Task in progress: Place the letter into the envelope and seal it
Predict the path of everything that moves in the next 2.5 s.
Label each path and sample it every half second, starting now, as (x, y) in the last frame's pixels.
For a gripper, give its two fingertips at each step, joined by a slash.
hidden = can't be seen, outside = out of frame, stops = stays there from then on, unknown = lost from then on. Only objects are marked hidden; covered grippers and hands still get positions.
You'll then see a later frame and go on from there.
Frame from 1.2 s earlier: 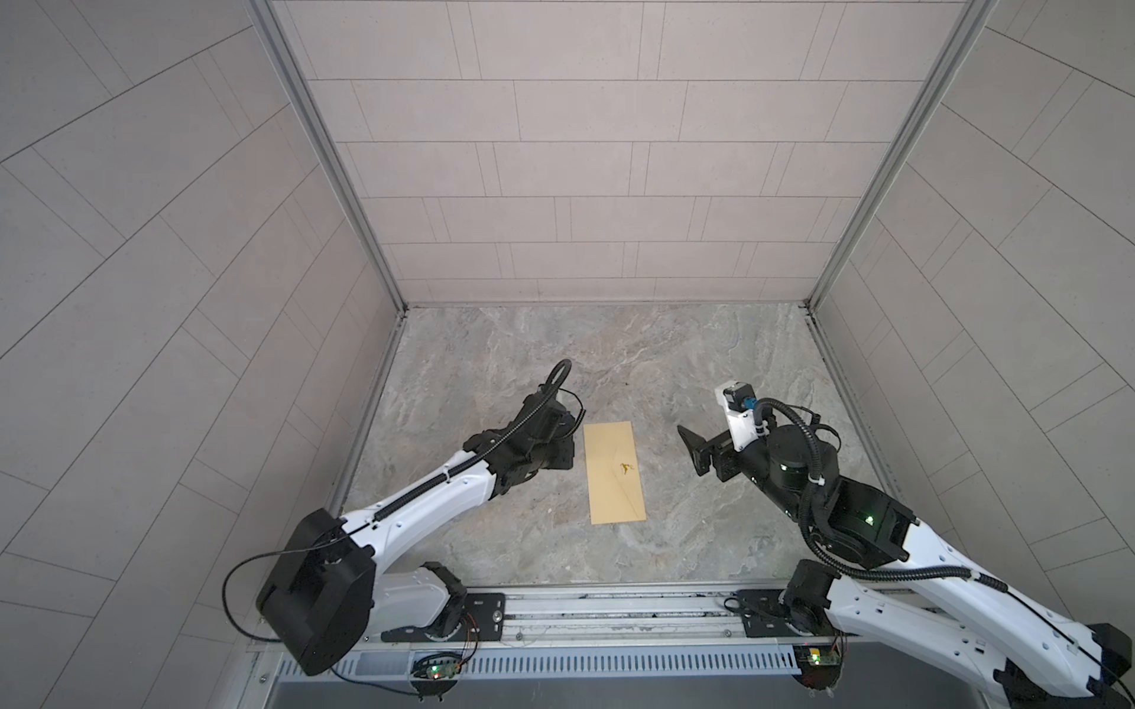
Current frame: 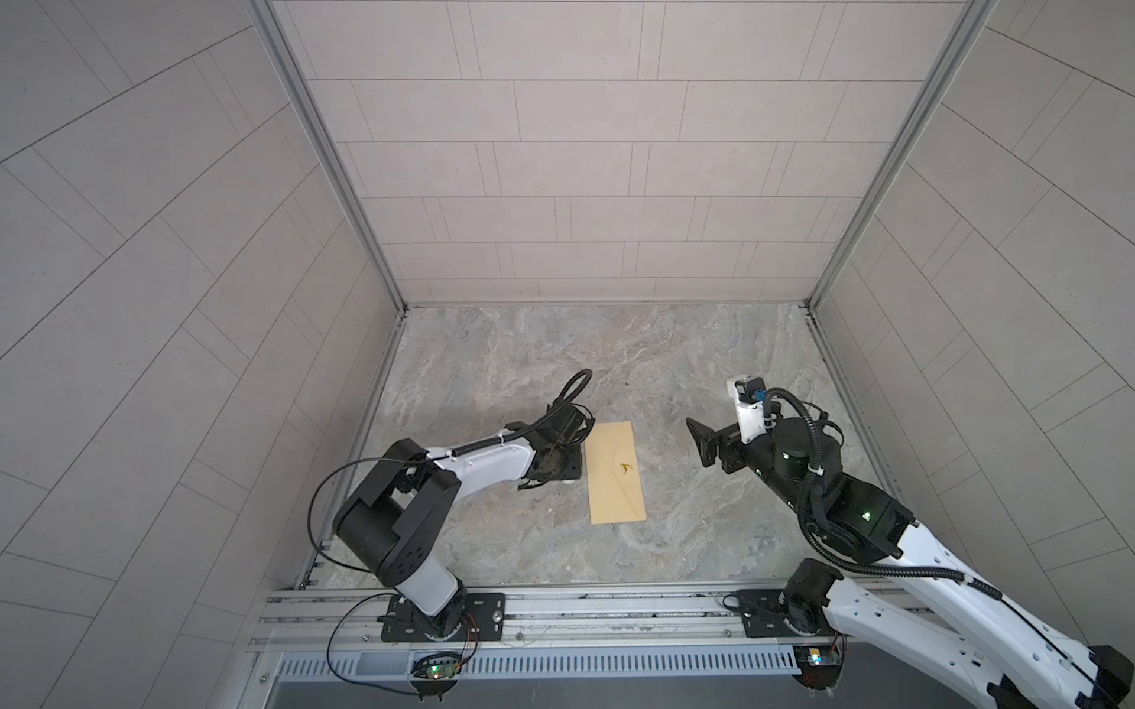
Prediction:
left gripper: (566, 461)/(578, 461) (563, 461)/(581, 461) (541, 447)/(567, 447) (455, 423)/(507, 423) (437, 409)/(493, 408) (436, 398)/(492, 396)
right gripper: (686, 418)/(734, 424) (686, 420)/(734, 424) (699, 417)/(745, 421) (742, 411)/(786, 410) (741, 402)/(789, 401) (729, 393)/(782, 393)

